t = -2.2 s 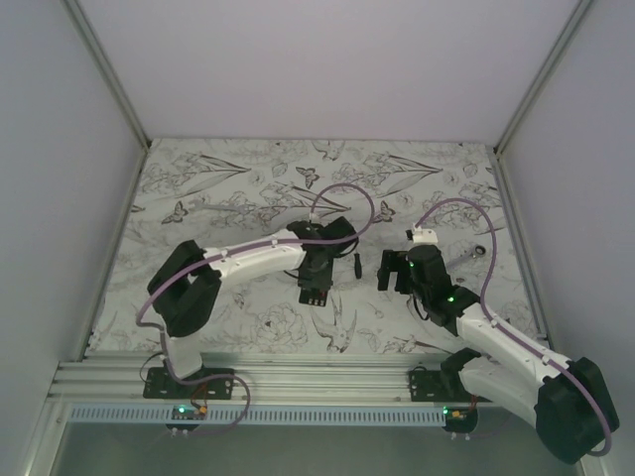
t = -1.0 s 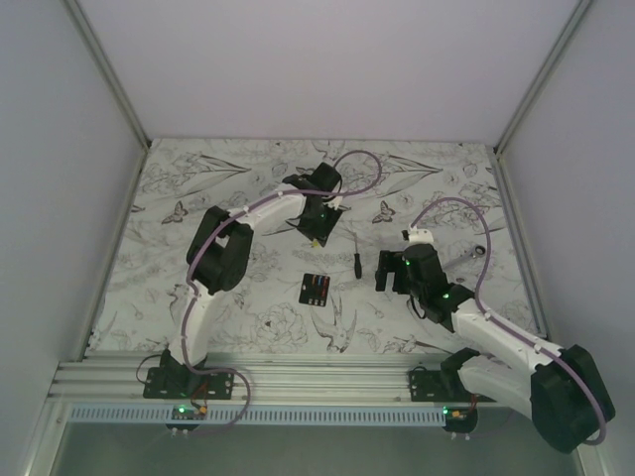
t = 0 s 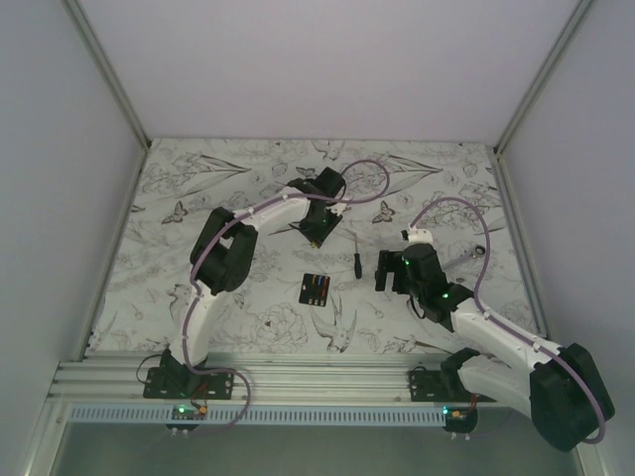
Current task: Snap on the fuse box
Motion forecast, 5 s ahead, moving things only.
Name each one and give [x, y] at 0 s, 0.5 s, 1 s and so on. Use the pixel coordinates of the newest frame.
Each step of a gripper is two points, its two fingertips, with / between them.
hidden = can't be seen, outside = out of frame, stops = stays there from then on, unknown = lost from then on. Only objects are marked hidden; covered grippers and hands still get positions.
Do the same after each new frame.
robot's left gripper: [315, 243]/[321, 248] [314, 245]/[319, 249] [303, 250]/[311, 254] [301, 248]/[312, 254] [305, 247]/[313, 251] [306, 248]/[312, 250] [301, 243]/[307, 244] [309, 245]/[315, 244] [314, 244]/[320, 242] [317, 246]/[324, 244] [311, 246]/[324, 243]
robot's right gripper: [376, 274]/[408, 273] [376, 274]/[408, 273] [376, 275]/[408, 273] [376, 275]/[408, 273] [376, 275]/[408, 273] [376, 275]/[407, 273] [362, 269]/[390, 265] [334, 269]/[353, 259] [318, 261]/[332, 253] [317, 253]/[323, 249] [320, 252]/[320, 252]

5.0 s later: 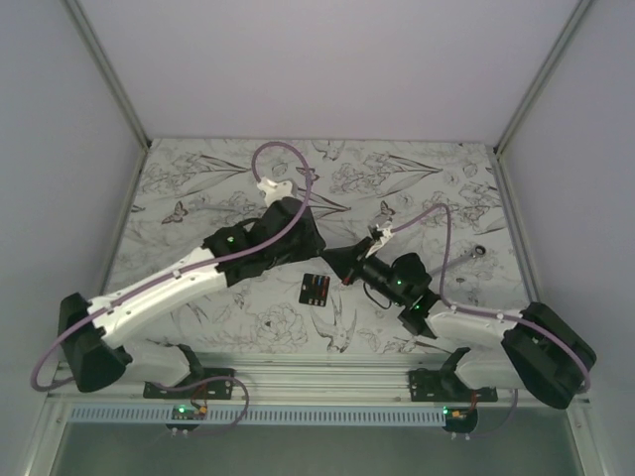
small yellow fuse: hidden [322, 266] [323, 274] [325, 278] [325, 279] hidden hidden hidden hidden hidden hidden
robot's left gripper: [310, 245]/[324, 242] [309, 250]/[322, 261] [316, 268]/[321, 278] [323, 278]/[324, 282] [323, 280]/[324, 281] [304, 273]/[305, 274] [303, 283]/[304, 284] [311, 286]/[312, 286] stops
robot's right gripper: [321, 252]/[321, 252] [322, 260]/[322, 260] [324, 279]/[324, 279] [324, 283]/[324, 283] [325, 285]/[325, 281] [339, 262]/[352, 249] [374, 256]/[406, 250] [381, 251]/[416, 248] stops

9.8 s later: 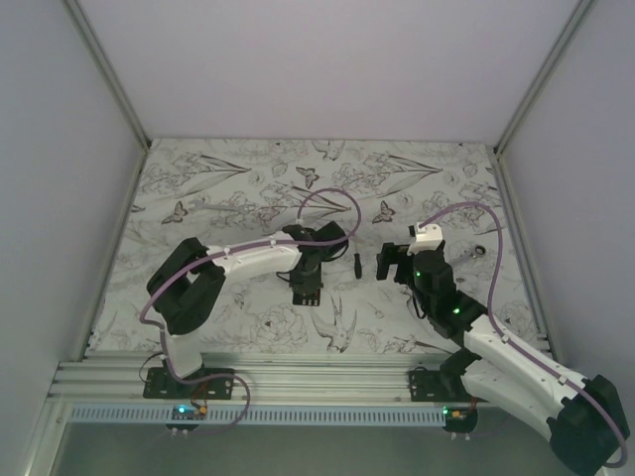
robot's left gripper: [304, 293]/[307, 294] [301, 296]/[309, 296] [302, 290]/[307, 290] [303, 289]/[306, 289] [306, 289]/[307, 289] [306, 290]/[307, 290] [306, 292]/[306, 292] [308, 292]/[312, 291] [287, 282]/[316, 277] [248, 297]/[284, 291] [244, 298]/[279, 292]
robot's right gripper: [378, 254]/[412, 251] [378, 254]/[412, 251] [378, 254]/[412, 251] [378, 254]/[412, 251] [378, 254]/[412, 251] [378, 254]/[412, 251] [378, 255]/[412, 252] [377, 255]/[411, 252] [368, 260]/[401, 255] [374, 245]/[406, 244] [375, 239]/[406, 240]

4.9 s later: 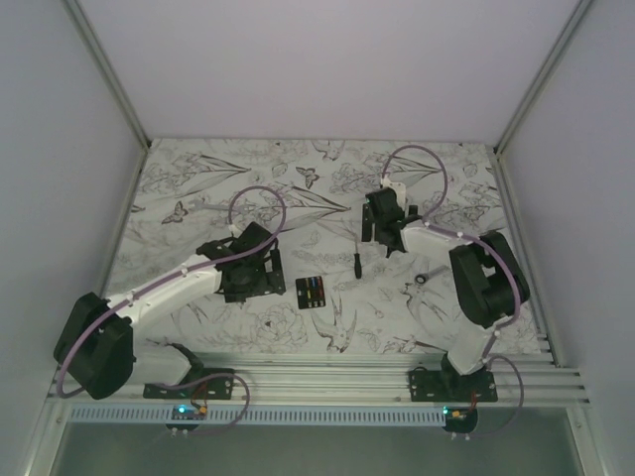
small yellow fuse: [309, 295] [309, 295] [309, 295] [309, 295] [311, 293] [318, 288] [320, 286] [320, 286] hidden hidden [321, 286]
clear fuse box cover: [392, 249] hidden [394, 250] [393, 250] [385, 254] [365, 261] [330, 269] [314, 273] [312, 275] [313, 275] [319, 280]
robot's left gripper: [245, 298]/[280, 291] [245, 299]/[280, 292] [248, 300]/[282, 293] [261, 305]/[289, 299] [285, 308]/[291, 307] [314, 300]/[317, 299] [271, 302]/[285, 296] [237, 304]/[264, 289] [237, 305]/[265, 290] [239, 306]/[267, 291] [262, 293]/[290, 282]
robot's right gripper: [373, 234]/[404, 235] [388, 250]/[420, 253] [393, 248]/[422, 254] [395, 250]/[415, 254] [378, 249]/[397, 251] [364, 254]/[381, 252] [320, 272]/[333, 259] [315, 284]/[323, 268] [313, 287]/[322, 270] [311, 287]/[323, 264] [321, 274]/[336, 259]

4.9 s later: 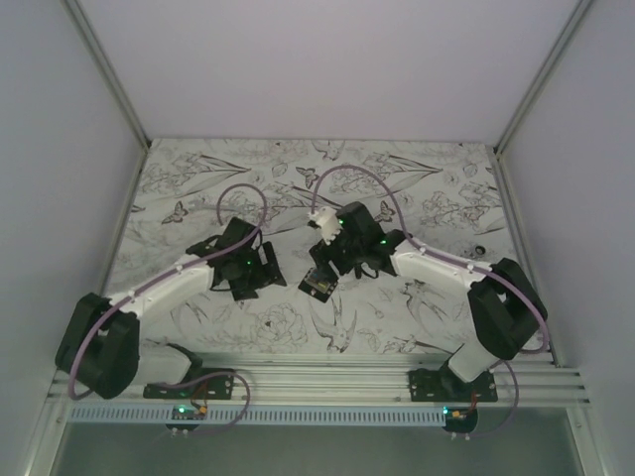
robot's left gripper: [257, 295]/[284, 283] [287, 283]/[314, 277] [297, 281]/[315, 277] [297, 281]/[317, 276] [298, 279]/[318, 274] [278, 293]/[303, 285] [266, 300]/[294, 290] [272, 293]/[299, 283] [285, 288]/[310, 281] [287, 289]/[311, 282] [295, 282]/[306, 279]
robot's right gripper: [318, 275]/[333, 258] [330, 275]/[346, 266] [327, 275]/[340, 269] [326, 277]/[335, 275] [328, 274]/[338, 271] [309, 258]/[324, 252] [314, 283]/[328, 279] [317, 282]/[329, 278] [319, 279]/[325, 278] [322, 283]/[325, 283] [324, 282]/[328, 282]

